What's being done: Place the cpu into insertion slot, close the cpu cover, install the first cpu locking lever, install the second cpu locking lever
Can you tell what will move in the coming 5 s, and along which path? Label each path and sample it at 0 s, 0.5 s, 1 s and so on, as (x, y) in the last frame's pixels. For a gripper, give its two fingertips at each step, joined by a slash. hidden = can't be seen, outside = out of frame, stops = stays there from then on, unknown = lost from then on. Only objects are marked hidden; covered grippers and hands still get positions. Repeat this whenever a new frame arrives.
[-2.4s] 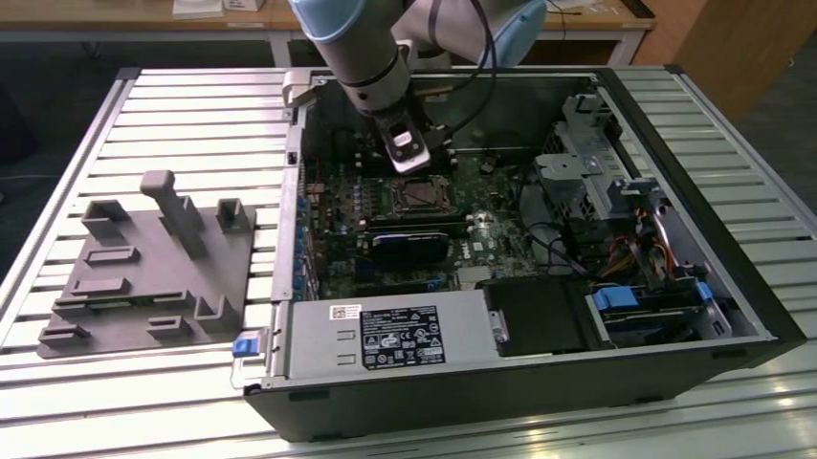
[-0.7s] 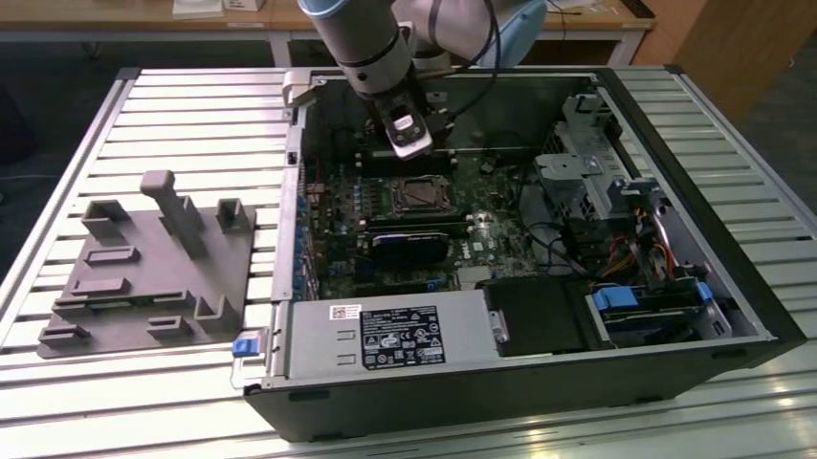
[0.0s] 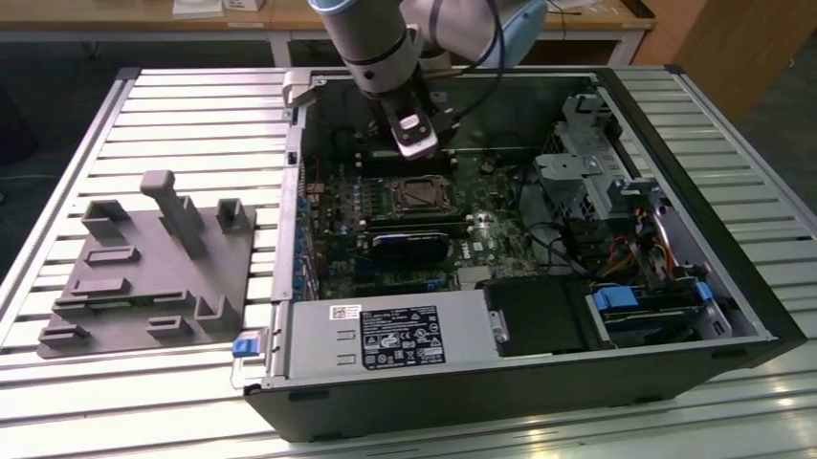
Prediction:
gripper: (427, 170)/(427, 170) (429, 174)/(428, 174) (423, 178)/(423, 178) stops

